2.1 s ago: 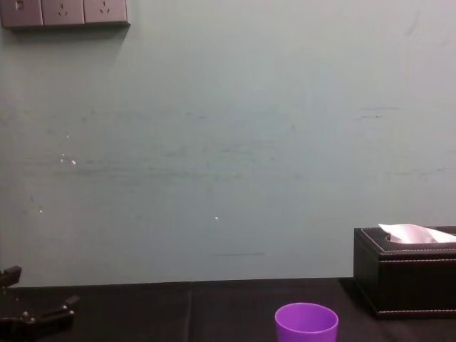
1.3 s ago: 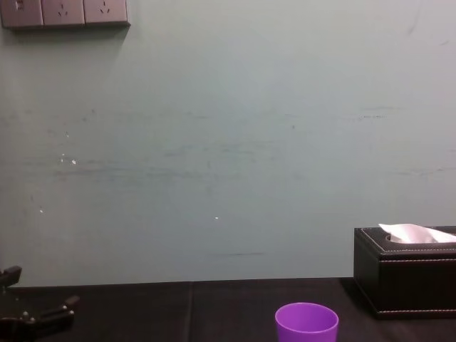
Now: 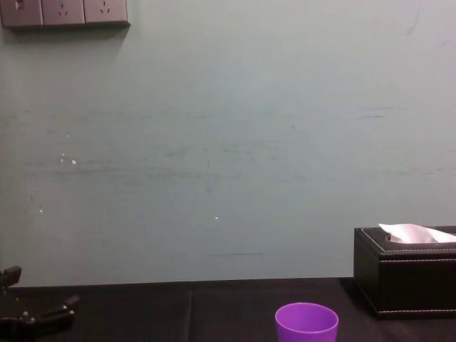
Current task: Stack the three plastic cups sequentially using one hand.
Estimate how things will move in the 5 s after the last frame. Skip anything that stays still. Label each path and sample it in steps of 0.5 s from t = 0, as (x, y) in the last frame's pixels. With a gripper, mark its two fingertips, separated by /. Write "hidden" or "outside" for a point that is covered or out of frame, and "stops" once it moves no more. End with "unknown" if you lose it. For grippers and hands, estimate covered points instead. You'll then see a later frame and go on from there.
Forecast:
lime green plastic cup: hidden hidden hidden hidden (416, 286) (367, 270) (333, 274) (317, 277) (309, 274) (306, 279) (305, 283)
right gripper: outside outside outside outside (372, 267)/(429, 245) (325, 253)/(377, 233) (294, 259)/(342, 239) (279, 263)/(325, 244) (272, 260)/(317, 241) (269, 266)/(314, 247) (269, 270)/(313, 250)

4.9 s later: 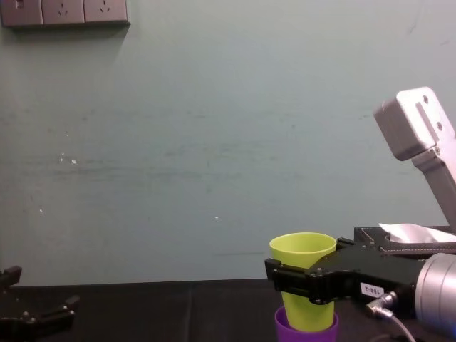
lime green plastic cup: (305, 282) (305, 288) (303, 291) (305, 309) (307, 336) stops
right gripper: (269, 269)/(313, 249) (269, 274)/(312, 254) (267, 276)/(311, 257) (265, 277)/(313, 256) (263, 278)/(318, 252) (283, 280)/(338, 251) (318, 286)/(373, 254) outside outside outside outside

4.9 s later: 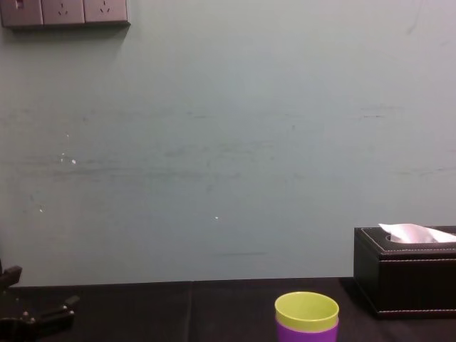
blue plastic cup: hidden hidden hidden hidden hidden hidden (321, 312) (324, 281) (324, 254) (317, 256) (312, 260)
right gripper: outside outside outside outside outside outside (280, 311)/(336, 284) (284, 276)/(337, 252) (286, 248)/(334, 225) (282, 249)/(326, 228) (278, 254)/(321, 233)

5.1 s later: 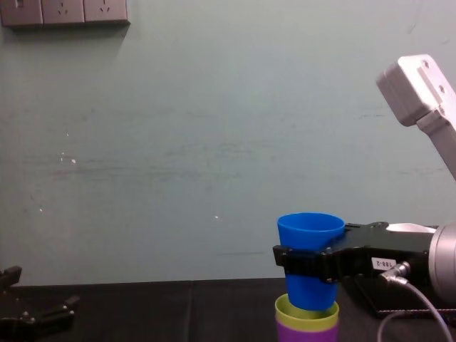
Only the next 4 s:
blue plastic cup: (311, 261) (311, 269) (310, 284) (309, 304) (307, 323) (307, 327) stops
right gripper: (277, 255)/(320, 234) (278, 264)/(319, 243) (276, 271)/(320, 249) (274, 277)/(321, 253) (271, 284)/(322, 256) (278, 280)/(330, 253) (324, 266)/(377, 240) (394, 296)/(447, 266) (410, 315)/(453, 284)

